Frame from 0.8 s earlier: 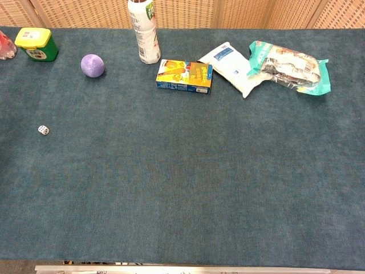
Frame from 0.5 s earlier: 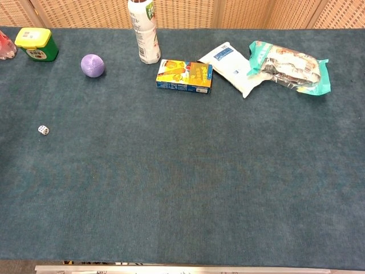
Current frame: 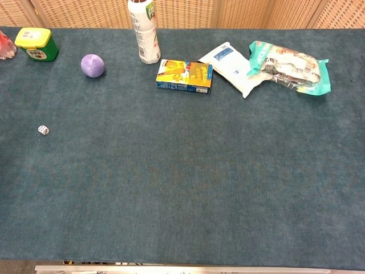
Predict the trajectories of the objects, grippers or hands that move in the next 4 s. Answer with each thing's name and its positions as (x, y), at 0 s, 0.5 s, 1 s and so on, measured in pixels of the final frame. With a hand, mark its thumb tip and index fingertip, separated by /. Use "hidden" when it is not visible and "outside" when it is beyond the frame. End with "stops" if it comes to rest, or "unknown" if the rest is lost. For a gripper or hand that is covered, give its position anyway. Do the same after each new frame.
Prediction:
small white die: (44, 130) (44, 130) (44, 130) (44, 130) (46, 127) (49, 124) (51, 121) (54, 117) (55, 115)
five-fingered robot hand: outside (5, 140)/(28, 122) (15, 144)/(36, 130) (23, 146)/(42, 137) (25, 139)/(44, 131) (27, 136)/(46, 127) (28, 134)/(47, 124) (31, 125)/(50, 116) outside

